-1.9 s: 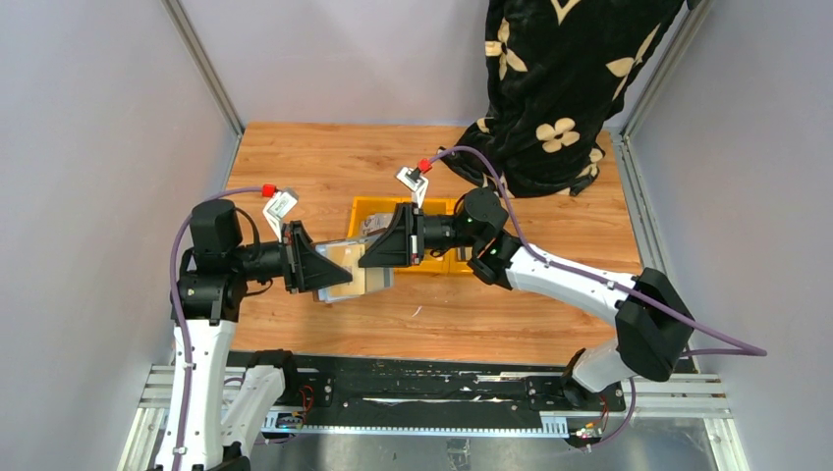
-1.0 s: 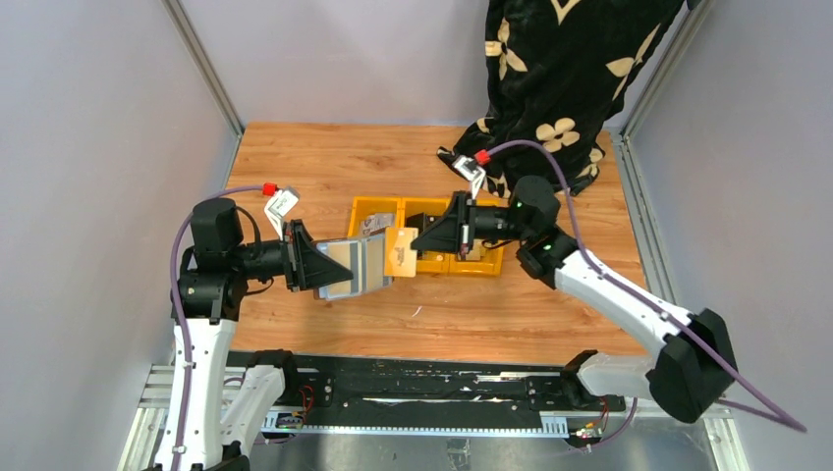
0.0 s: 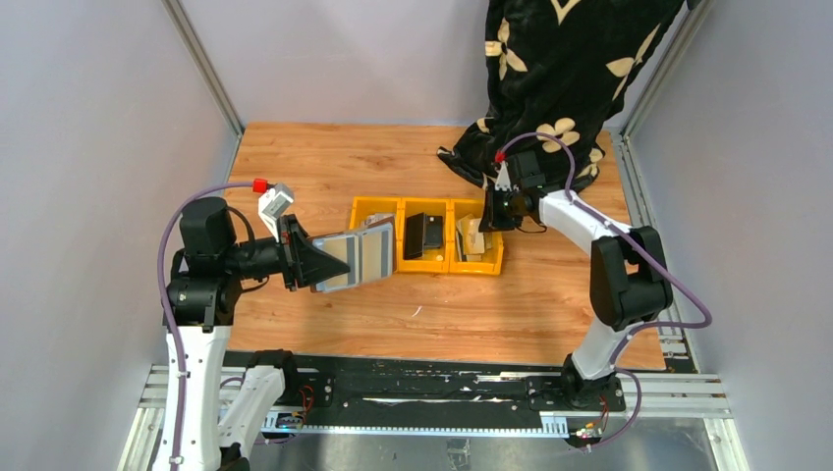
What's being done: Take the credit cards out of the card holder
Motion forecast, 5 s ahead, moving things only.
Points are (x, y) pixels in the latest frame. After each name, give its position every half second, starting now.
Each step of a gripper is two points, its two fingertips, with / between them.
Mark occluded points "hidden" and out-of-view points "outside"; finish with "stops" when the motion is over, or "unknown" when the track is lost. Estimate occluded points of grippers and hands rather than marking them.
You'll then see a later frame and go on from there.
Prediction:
card holder wallet: (354, 256) (354, 259) (355, 262) (358, 266) (358, 267) (358, 268) (357, 267) (352, 262) (342, 261) (332, 260) (340, 266)
gold credit card: (374, 254) (374, 258) (375, 262) (374, 267) (373, 269) (372, 271) (370, 269) (360, 266) (346, 265) (332, 265) (340, 271)
robot's left gripper: (349, 265)/(350, 266) (349, 269)/(349, 271) (348, 273)/(348, 275) (347, 273)/(347, 275) (347, 273)/(347, 275) (347, 272)/(347, 275) (346, 271)/(346, 274) (345, 265)/(346, 267) (346, 266)/(346, 269) (335, 254)/(349, 288) (332, 258)/(348, 290)
robot's right gripper: (479, 229)/(484, 229) (437, 199)/(451, 190) (405, 259)/(401, 241) (400, 265)/(398, 261) (394, 274)/(394, 274) (393, 281)/(392, 279) (390, 279)/(390, 279) (369, 280)/(372, 268) (368, 259)/(377, 249) (353, 255)/(354, 254) (359, 251)/(360, 250)

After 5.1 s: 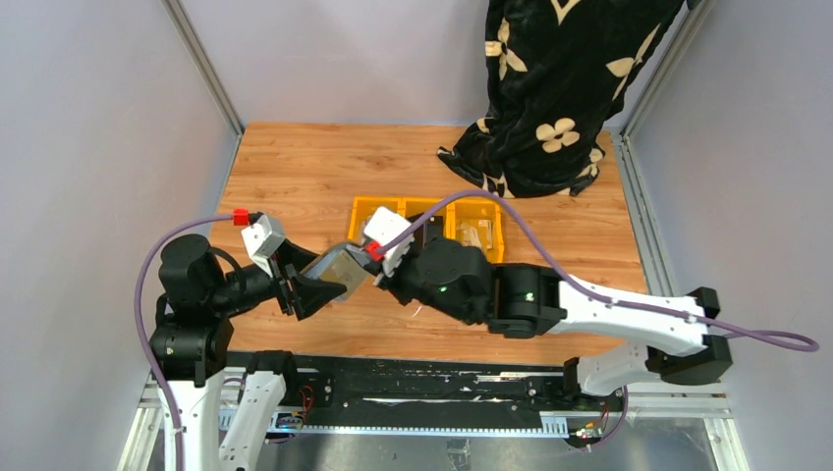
card holder wallet: (344, 268) (356, 274) (358, 272) (356, 260) (353, 251) (355, 257) (355, 267) (358, 272) (359, 271) (357, 268) (355, 263)
gold credit card: (344, 273) (349, 277) (349, 276) (349, 264) (348, 255) (350, 262) (349, 270) (356, 275) (367, 275) (386, 270) (439, 252)
silver-white credit card: hidden (384, 272) (385, 271) (381, 256) (377, 245) (382, 251) (383, 263) (386, 269) (386, 268) (383, 264) (379, 260)
robot's left gripper: (335, 262)/(346, 286) (347, 271)/(348, 290) (347, 280)/(348, 282) (347, 265)/(348, 266) (347, 259)/(347, 260) (349, 268)/(350, 269) (349, 270)/(350, 276) (350, 276)/(350, 280) (349, 275)/(349, 277) (349, 271)/(349, 273) (346, 262)/(347, 265)
robot's right gripper: (368, 259)/(369, 258) (376, 274)/(376, 273) (376, 273)/(377, 272) (409, 223)/(418, 213) (380, 247)/(381, 237) (366, 264)/(366, 256) (358, 268)/(358, 268) (369, 271)/(369, 271) (376, 273)/(375, 269) (373, 266)/(373, 266) (443, 222)/(443, 222)

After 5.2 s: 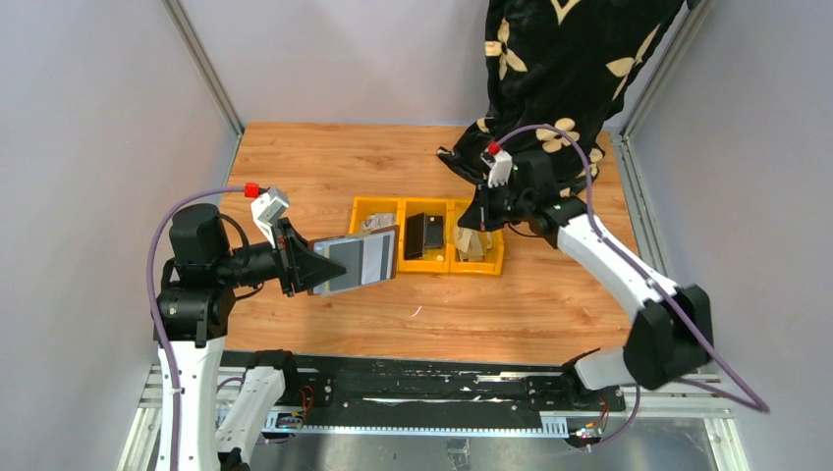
card holder wallet: (354, 261) (354, 261) (353, 251) (351, 239) (351, 233) (349, 250) (344, 292) (344, 288) (344, 275) (353, 284) (371, 293)
silver-white credit card: (377, 258) (377, 259) (377, 248) (378, 232) (379, 227) (368, 238) (356, 279) (351, 274) (347, 260) (350, 269) (362, 280)
robot's left gripper: (345, 265)/(346, 267) (345, 266)/(346, 269) (344, 265)/(344, 267) (343, 243)/(344, 245) (341, 237)/(342, 240) (335, 241)/(349, 273) (349, 272)/(353, 290) (349, 272)/(350, 272) (348, 253)/(348, 253) (345, 250)/(351, 270) (361, 288)/(363, 298)
robot's right gripper: (459, 222)/(459, 222) (465, 226)/(467, 225) (461, 204)/(482, 198) (413, 224)/(418, 206) (388, 242)/(385, 236) (382, 252)/(382, 251) (372, 294)/(372, 294) (359, 295)/(359, 280) (360, 260)/(360, 258) (360, 260)/(360, 260) (368, 282)/(368, 282)

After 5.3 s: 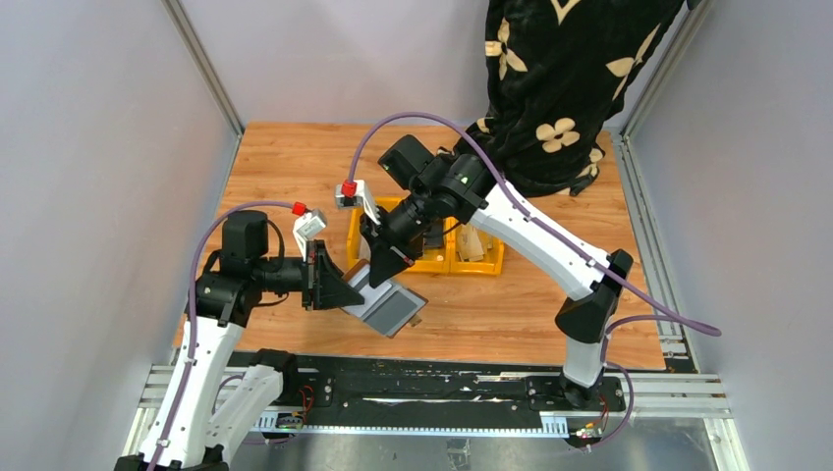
card holder wallet: (381, 298) (380, 293) (378, 287) (379, 295) (374, 281) (369, 265) (370, 259) (368, 256) (366, 256) (363, 257) (363, 262)
silver-white credit card: (368, 286) (364, 283) (359, 278) (359, 290) (360, 278) (358, 262) (358, 257) (358, 254) (355, 254) (349, 256) (354, 261)
robot's left gripper: (364, 296)/(365, 298) (364, 285)/(364, 286) (364, 288)/(364, 300) (365, 305)/(365, 308) (366, 292)/(366, 293) (365, 273)/(366, 273) (365, 269)/(365, 270) (365, 265)/(365, 265) (366, 263)/(366, 264) (364, 263)/(366, 267) (366, 274)/(366, 278)
robot's right gripper: (370, 284)/(370, 283) (384, 289)/(382, 284) (373, 273)/(373, 273) (375, 292)/(375, 292) (394, 244)/(401, 231) (376, 248)/(380, 242) (377, 237)/(383, 229) (373, 255)/(377, 248) (366, 259)/(371, 254) (361, 255)/(361, 255) (369, 261)/(369, 261)

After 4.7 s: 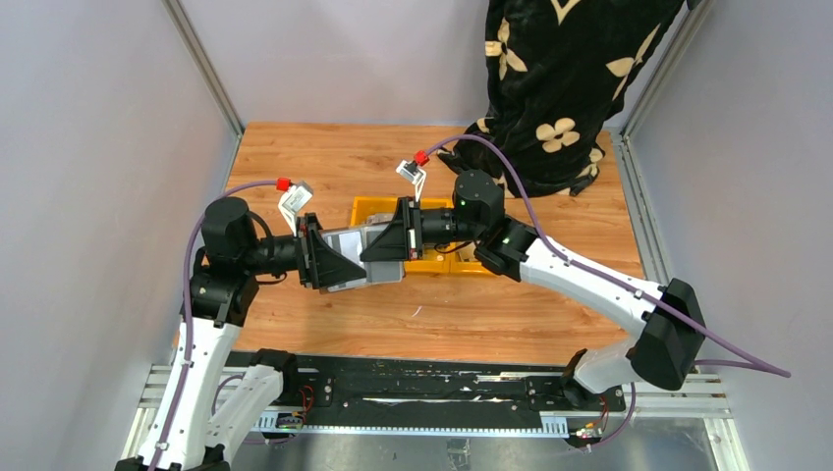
card holder wallet: (362, 258) (363, 264) (363, 262) (361, 260) (358, 268) (355, 275) (367, 285) (378, 302) (381, 317) (383, 331) (384, 336)
silver-white credit card: (346, 256) (362, 263) (366, 262) (389, 252) (405, 230) (394, 221) (380, 229) stops
robot's left gripper: (365, 267)/(366, 273) (366, 276)/(366, 279) (366, 275)/(366, 275) (365, 271)/(365, 271) (357, 277)/(358, 278) (351, 287)/(352, 288) (358, 289)/(358, 290) (372, 310)/(372, 311) (389, 279)/(385, 306) (385, 322)/(382, 334) (358, 262)/(364, 298)
robot's right gripper: (360, 255)/(360, 255) (376, 262)/(376, 262) (376, 262)/(377, 259) (383, 255)/(383, 255) (425, 224)/(425, 224) (385, 219)/(385, 219) (367, 214)/(385, 216) (441, 189)/(465, 191) (467, 212)/(493, 216) (487, 220)/(515, 225) (530, 238)/(563, 246)

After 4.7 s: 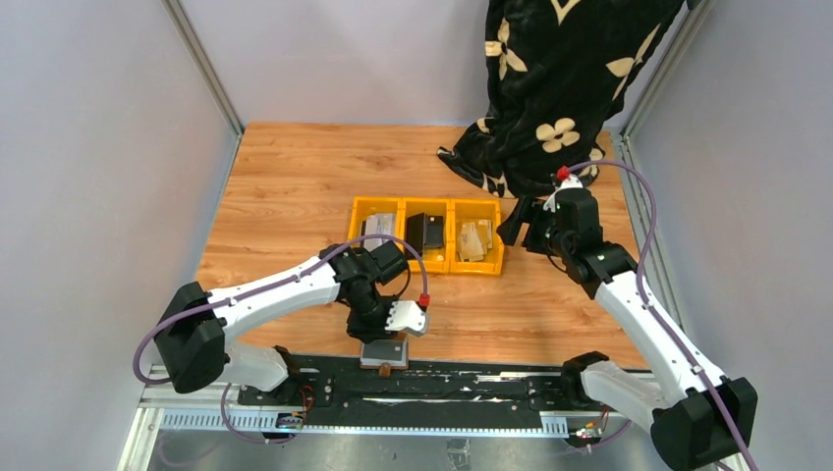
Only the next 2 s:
robot's left gripper: (375, 330)/(371, 342) (313, 213)/(337, 239) (290, 230)/(321, 236) (306, 225)/(339, 234) (298, 222)/(333, 229)
robot's right gripper: (500, 228)/(529, 234) (553, 243)/(587, 254) (575, 248)/(608, 261) (556, 243)/(591, 248) (555, 241)/(590, 245)

